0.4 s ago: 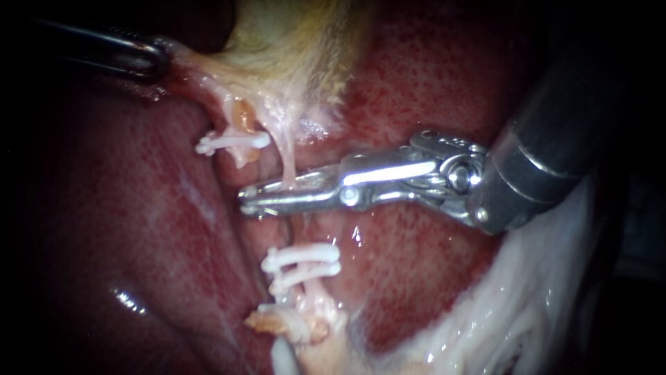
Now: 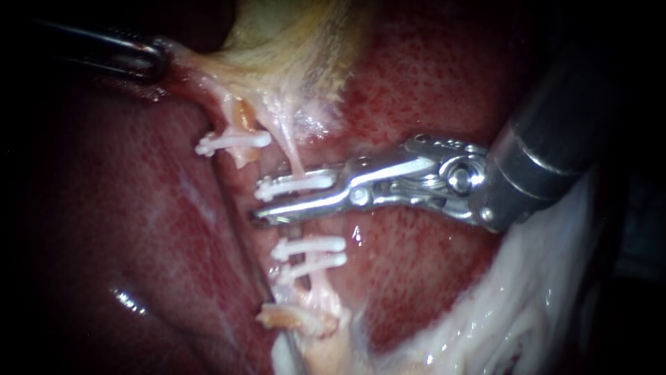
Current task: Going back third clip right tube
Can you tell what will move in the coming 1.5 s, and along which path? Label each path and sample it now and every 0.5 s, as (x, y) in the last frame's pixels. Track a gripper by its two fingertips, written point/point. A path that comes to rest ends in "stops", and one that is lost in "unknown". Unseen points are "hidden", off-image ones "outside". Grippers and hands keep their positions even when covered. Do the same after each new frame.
gallbladder with clipped tubes: (279, 69) (279, 69) (279, 69) (297, 75)
left gripper: (169, 50)/(161, 73) (168, 50)/(160, 73) (168, 50)/(160, 73) (197, 69)/(190, 89)
right gripper: (258, 184)/(253, 217) (310, 175)/(310, 231) (398, 168)/(400, 236) (406, 168)/(409, 236)

